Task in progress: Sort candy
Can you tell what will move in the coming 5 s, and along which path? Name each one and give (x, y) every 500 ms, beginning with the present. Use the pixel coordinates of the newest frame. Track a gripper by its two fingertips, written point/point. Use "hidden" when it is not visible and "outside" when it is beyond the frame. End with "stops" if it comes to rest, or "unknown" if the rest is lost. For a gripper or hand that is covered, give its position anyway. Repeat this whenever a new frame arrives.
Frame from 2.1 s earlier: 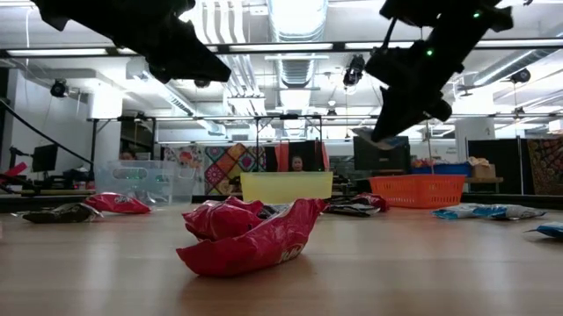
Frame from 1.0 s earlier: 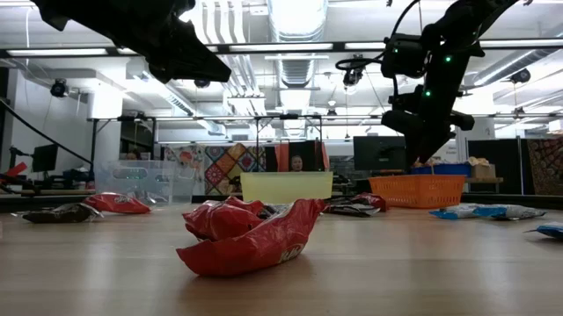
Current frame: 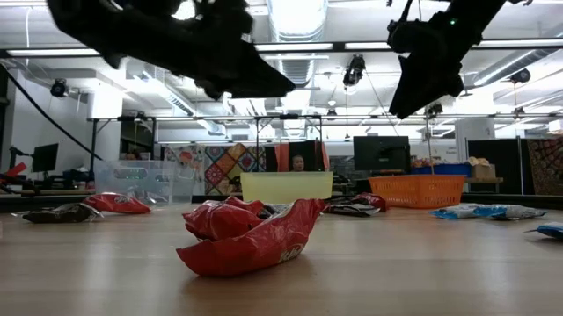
dark brown candy packet: (346, 202) (346, 202) (346, 202) (346, 202) (346, 199) (343, 186) (320, 124) (328, 152) (335, 180) (342, 203) (343, 204)
brown Hershey's candy packet: (350, 210) (350, 210) (350, 210) (350, 210) (355, 209) (356, 205) (309, 156) (322, 176) (335, 196) (345, 212) (345, 212)
robot's left gripper: (288, 93)/(294, 90) (334, 146)/(343, 148) (344, 181)/(354, 187) (340, 196)/(346, 200) (337, 206)/(337, 206) (339, 182)/(340, 183) (315, 120)/(315, 121) (325, 121)/(326, 121) (331, 182)/(333, 182) (330, 188)/(335, 190) (335, 195)/(337, 201)

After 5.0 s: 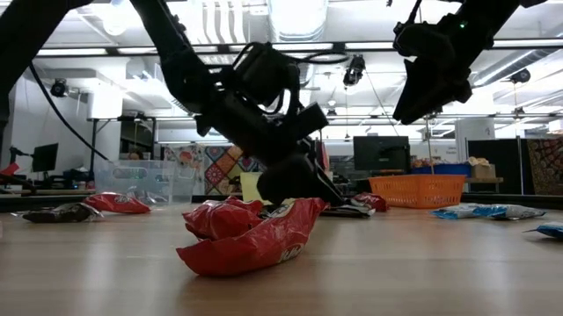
dark brown candy packet: (343, 204) (341, 177) (338, 151) (230, 128) (160, 137) (154, 176) (150, 196) stops
robot's left gripper: (335, 195)/(337, 201) (334, 206)/(335, 206) (340, 160)/(340, 160) (229, 121)/(229, 121) (164, 131)/(164, 131) (160, 153)/(160, 153) (163, 146)/(167, 147) (216, 124)/(219, 123) (221, 115)/(225, 114) (229, 109)/(234, 108) (242, 92)/(246, 88)
robot's right gripper: (398, 119)/(405, 123) (399, 120)/(405, 124) (401, 122)/(407, 126) (401, 123)/(407, 126) (401, 122)/(407, 126) (403, 122)/(408, 126) (400, 126)/(408, 130) (384, 153)/(394, 154) (370, 183)/(381, 181) (374, 207)/(385, 203) (380, 206)/(381, 206)

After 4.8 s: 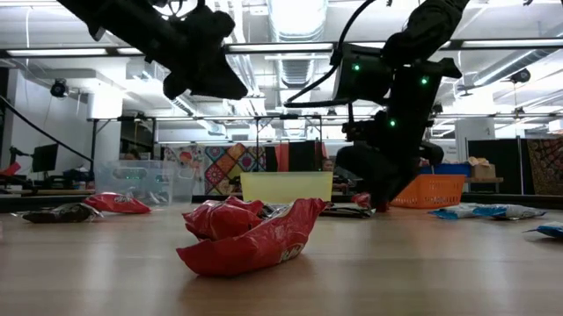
red KitKat packet: (370, 202) (362, 177) (316, 128) (308, 160) (301, 193) (299, 199) stops
red KitKat packet: (117, 204) (117, 204) (117, 204) (117, 204) (117, 204) (117, 204) (117, 204) (117, 204) (118, 204) (119, 204) (197, 134)
robot's left gripper: (241, 96)/(245, 92) (248, 70)/(250, 65) (244, 64)/(246, 58) (234, 44)/(236, 37) (214, 80)/(216, 74) (198, 102)/(201, 96) (168, 155)/(178, 151) (107, 186)/(116, 194) (101, 196)/(108, 206) (105, 199)/(105, 200) (188, 131)/(188, 131)
robot's right gripper: (378, 206)/(382, 205) (374, 178)/(375, 178) (328, 131)/(329, 131) (305, 149)/(305, 149) (307, 162)/(308, 160) (306, 140)/(309, 138) (308, 121)/(309, 121) (307, 121)/(308, 121) (312, 129)/(313, 129) (323, 141)/(323, 141) (349, 131)/(347, 131)

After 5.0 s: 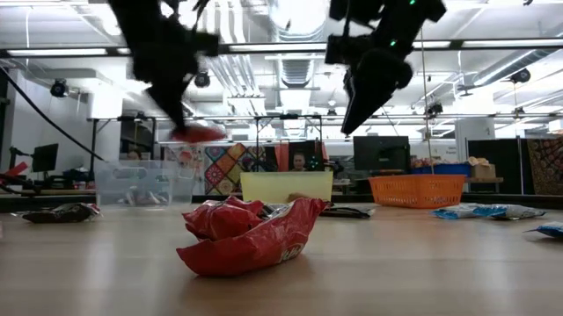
red KitKat packet: (197, 134) (270, 107) (272, 123) (273, 139) (274, 150) hidden hidden hidden hidden hidden hidden
blue and white candy packet: (461, 212) (461, 212) (461, 212) (461, 212) (461, 212) (461, 212) (461, 212) (461, 212) (459, 212) (450, 210) (427, 188)
robot's left gripper: (188, 131)/(188, 131) (260, 108)/(260, 108) (259, 143)/(259, 143) (264, 147)/(264, 147) (263, 148)/(264, 150) (265, 139)/(265, 143) (262, 111)/(258, 109) (251, 83)/(245, 77) (246, 40)/(242, 30) stops
robot's right gripper: (349, 131)/(347, 131) (376, 98)/(373, 103) (384, 101)/(381, 107) (381, 99)/(378, 105) (379, 98)/(376, 104) (377, 98)/(377, 104) (414, 129)/(409, 132) (460, 180)/(447, 178) (468, 220)/(453, 214) (453, 225)/(446, 222) (426, 187)/(426, 187)

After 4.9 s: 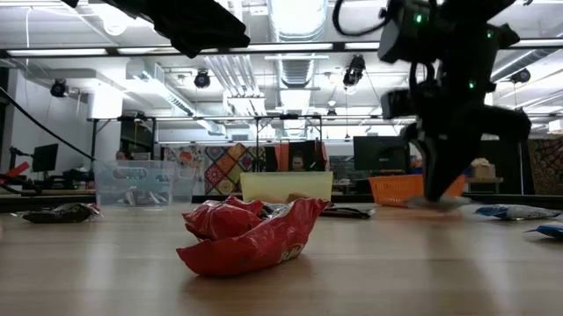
blue and white candy packet: (436, 203) (391, 129) hidden hidden hidden hidden hidden hidden hidden hidden hidden
red KitKat packet: (229, 210) (229, 210) (229, 210) (229, 210) (229, 210) (229, 210) (229, 210) (227, 209) (239, 176) (267, 133) (286, 147)
robot's left gripper: (246, 40)/(242, 29) (250, 30)/(247, 18) (252, 25)/(249, 13) (251, 28)/(248, 16) (240, 65)/(237, 55) (233, 138)/(223, 139) (226, 191)/(215, 203) (220, 214)/(212, 225) (224, 179)/(222, 181) (267, 121)/(266, 123) (291, 141)/(292, 141)
robot's right gripper: (431, 198)/(431, 197) (385, 121)/(385, 121) (408, 156)/(408, 156) (405, 174)/(411, 172) (387, 139)/(394, 139) (382, 114)/(387, 116) (386, 112)/(390, 116) (386, 114)/(390, 117) (387, 114)/(391, 117) (389, 118)/(393, 121) (389, 123)/(393, 126)

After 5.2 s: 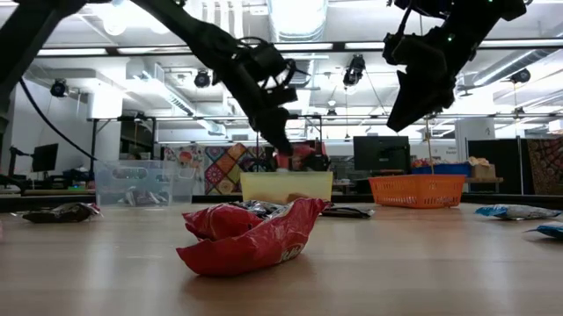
brown Hershey's candy packet: (345, 212) (345, 212) (345, 212) (345, 212) (344, 212) (343, 212) (342, 211) (331, 177) (315, 121) (309, 72) (306, 47)
red KitKat packet: (294, 153) (288, 169) (283, 185) (280, 195) stops
robot's left gripper: (289, 153)/(290, 153) (284, 161)/(287, 162) (287, 133)/(290, 132) (268, 86)/(269, 77) (252, 70)/(251, 56) (258, 74)/(258, 60) (263, 105)/(264, 95) (266, 101)/(265, 95) (274, 77)/(270, 72) (274, 55)/(264, 53) (278, 40)/(270, 37)
robot's right gripper: (392, 126)/(396, 129) (382, 122)/(386, 126) (375, 126)/(377, 130) (380, 128)/(379, 134) (361, 177)/(362, 178) (345, 217)/(349, 213) (343, 222)/(345, 220) (331, 163)/(332, 165) (325, 122)/(325, 123) (316, 75)/(316, 75) (312, 47)/(312, 47)

